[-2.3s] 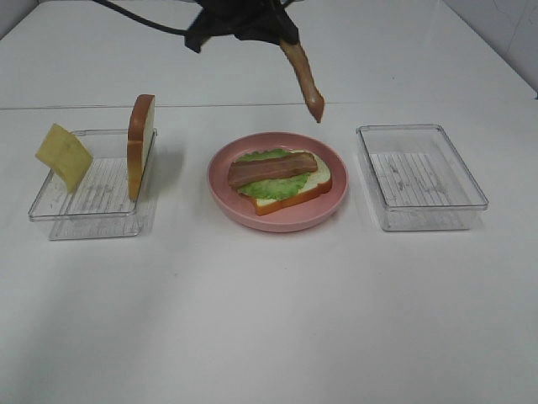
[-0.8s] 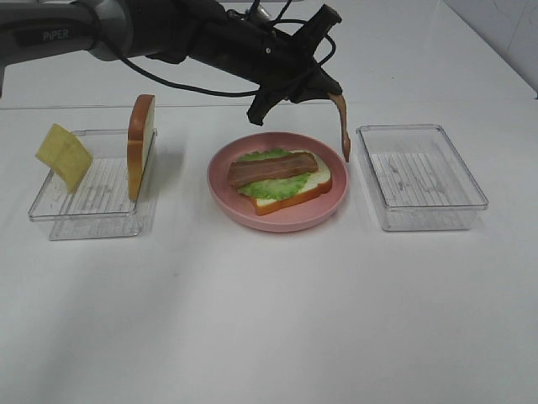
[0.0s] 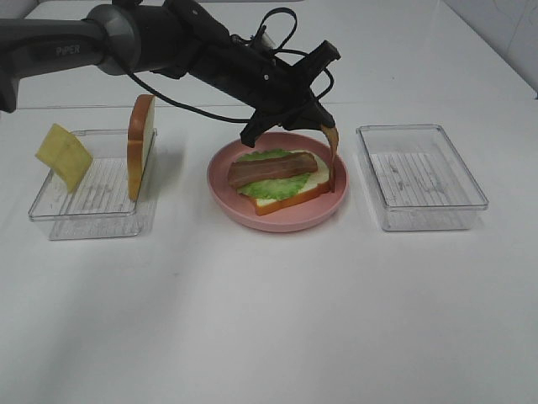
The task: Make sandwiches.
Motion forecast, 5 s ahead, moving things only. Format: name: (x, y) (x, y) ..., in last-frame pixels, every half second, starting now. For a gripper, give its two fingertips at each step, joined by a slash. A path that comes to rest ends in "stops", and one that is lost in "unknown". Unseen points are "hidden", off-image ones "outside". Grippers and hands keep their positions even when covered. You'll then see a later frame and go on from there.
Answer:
bacon strip: (333, 156) (320, 163) (299, 170) (284, 170) (280, 173) stops
black robot gripper: (326, 130)/(335, 125) (300, 145)/(309, 142) (269, 155)/(277, 153) (247, 150)/(268, 146) (228, 148)/(287, 138) (218, 77)/(293, 69) (162, 52)/(229, 41) (81, 62)/(133, 46) (0, 72)/(37, 51) (0, 132)/(9, 99) (0, 154)/(36, 117)

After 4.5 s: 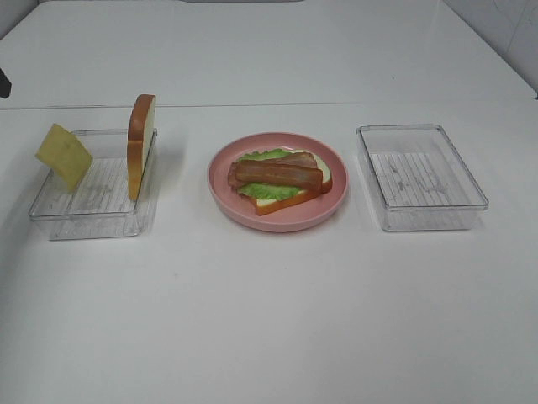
yellow cheese slice: (64, 157) (64, 157) (64, 157) (64, 157) (64, 157) (68, 155) (60, 138) (84, 101) (109, 64) (152, 32) (227, 27)
black robot gripper: (0, 130)/(7, 98) (0, 153)/(34, 116) (15, 157)/(61, 121) (35, 153)/(67, 129) (39, 152)/(54, 142) (45, 148)/(52, 143) (40, 125)/(47, 120) (67, 84)/(74, 79) (93, 43)/(101, 39) (110, 16)/(119, 12) outside

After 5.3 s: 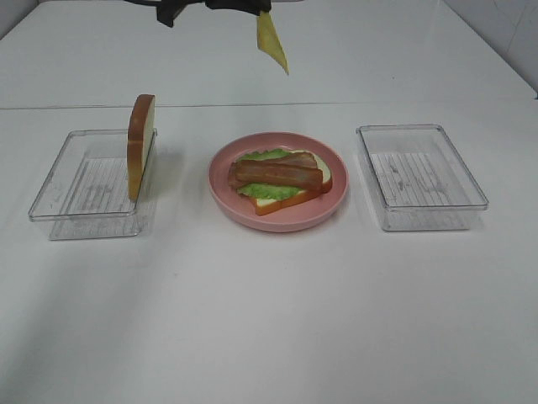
yellow cheese slice: (271, 40) (312, 102) (310, 129) (308, 142) (310, 162) (301, 168) (291, 173) (282, 178) stops
black robot gripper: (261, 14)/(270, 10) (307, 80)/(315, 76) (304, 108)/(312, 103) (302, 121)/(311, 117) (299, 143)/(307, 139) (274, 144)/(303, 137) (249, 145)/(299, 134) (222, 144)/(293, 130) (172, 108)/(249, 94) (122, 71)/(205, 58) (82, 48)/(168, 37)

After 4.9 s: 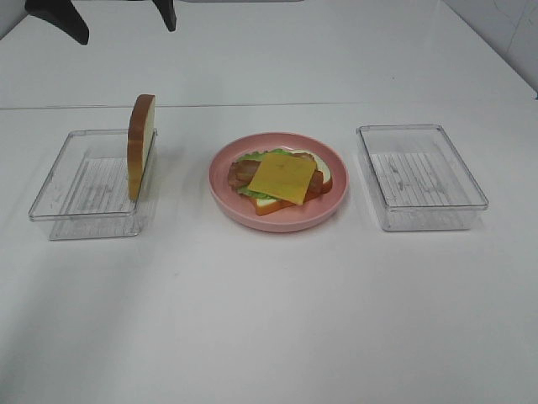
white bread slice: (141, 146) (141, 146) (141, 146) (140, 147) (137, 145) (134, 117) (145, 58) (208, 86) (270, 114) (298, 138) (286, 155)
black robot gripper: (86, 45)/(172, 31) (73, 62)/(159, 55) (94, 115)/(173, 111) (107, 135)/(165, 133) (123, 137)/(144, 137) (117, 104)/(141, 107) (119, 40)/(146, 42) (179, 72)/(207, 72) (239, 103)/(267, 103) (265, 129)/(292, 129) (250, 148)/(281, 148)

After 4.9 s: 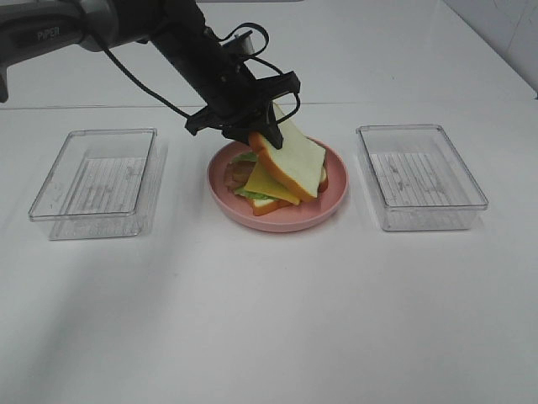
white bread slice: (288, 154) (278, 163) stops
black robot gripper: (255, 146)/(280, 148) (222, 158)/(286, 145) (171, 102)/(243, 101) (79, 64)/(165, 69) outside outside outside outside outside outside outside

